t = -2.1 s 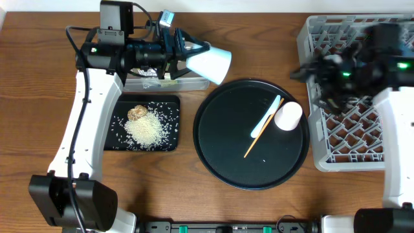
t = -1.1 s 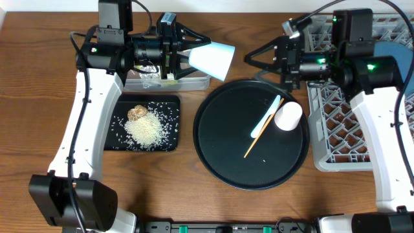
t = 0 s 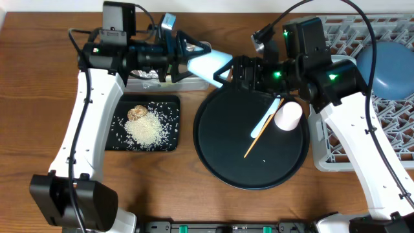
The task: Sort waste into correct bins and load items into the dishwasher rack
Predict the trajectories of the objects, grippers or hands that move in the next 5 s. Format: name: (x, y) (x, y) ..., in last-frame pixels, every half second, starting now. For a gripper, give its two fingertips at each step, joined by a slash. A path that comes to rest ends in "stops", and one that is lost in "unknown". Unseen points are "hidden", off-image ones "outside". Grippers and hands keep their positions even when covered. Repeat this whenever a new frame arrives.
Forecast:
light blue cup: (211, 67) (218, 100) (230, 122) (230, 128) (234, 134) stops
left gripper: (210, 49)/(197, 72) (221, 86)/(204, 98) (241, 117)/(217, 117) (244, 122)/(218, 121) (239, 117)/(212, 118) (180, 90)/(167, 100) (128, 98)/(116, 107) stops
right gripper: (215, 76)/(224, 85) (259, 75)/(277, 100) (299, 81)/(323, 100) (299, 81)/(322, 100) (294, 82)/(317, 99) (270, 91)/(293, 104) (222, 117)/(252, 119) (221, 123)/(252, 124) (220, 129)/(252, 128) (220, 132)/(250, 131) (223, 131)/(248, 130)

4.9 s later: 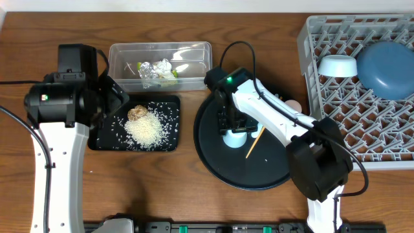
light blue cup: (235, 134) (237, 129) (293, 100) (373, 101) (405, 116) (396, 124) stops
right gripper: (223, 133)/(248, 131) (226, 126)/(250, 124) (291, 93)/(302, 107) (370, 94)/(382, 111) (405, 105)/(411, 118) (404, 104)/(413, 114) (364, 86)/(389, 107) (301, 87)/(327, 98) (275, 93)/(301, 99) (274, 100)/(305, 106) (274, 109)/(303, 114)

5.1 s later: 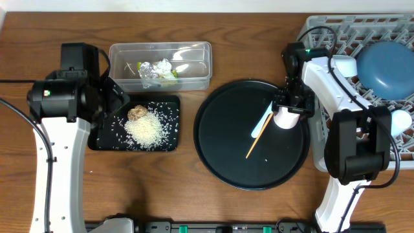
pale pink cup: (287, 115) (287, 115) (309, 87) (404, 83) hidden hidden hidden (413, 115) hidden (413, 115) (413, 115)
right gripper: (274, 111)/(302, 115) (277, 106)/(299, 110) (303, 77)/(324, 85) (402, 72)/(413, 88) outside outside outside (369, 60)/(389, 78) (286, 80)/(305, 85) (270, 104)/(288, 111) (264, 119)/(280, 126)

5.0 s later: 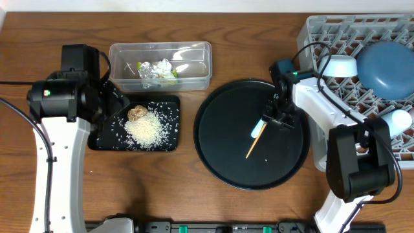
wooden chopstick: (264, 127) (264, 127) (264, 127) (264, 128) (267, 130) (282, 113) (308, 77) (333, 62) hidden hidden hidden
right gripper: (264, 119)/(280, 126) (263, 120)/(278, 127) (261, 119)/(276, 126) (258, 121)/(272, 126) (264, 124)/(273, 127) (280, 107)/(286, 109) (307, 73)/(313, 75) (331, 63)/(336, 63) (317, 62)/(325, 67) (290, 65)/(303, 69) (246, 102)/(266, 109)

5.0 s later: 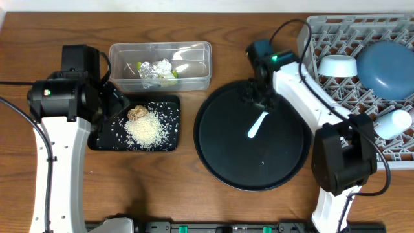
light blue plastic knife: (263, 116) (262, 115) (261, 113) (263, 115) (274, 100) (302, 73) (339, 69) (333, 78) (328, 86) (322, 95) hidden
right gripper: (246, 102)/(266, 109) (249, 109)/(267, 116) (252, 115)/(267, 122) (258, 118)/(266, 120) (270, 103)/(276, 105) (298, 78)/(304, 80) (336, 76)/(341, 76) (325, 82)/(334, 83) (313, 87)/(328, 89) (301, 92)/(322, 94) (263, 133)/(270, 142)

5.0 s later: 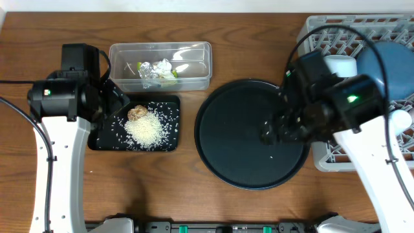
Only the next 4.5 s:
right gripper: (263, 133)/(270, 142) (260, 135)/(265, 150) (259, 133)/(268, 152) (258, 132)/(271, 154) (263, 137)/(284, 146) (270, 143)/(299, 136) (276, 148)/(311, 128) stops

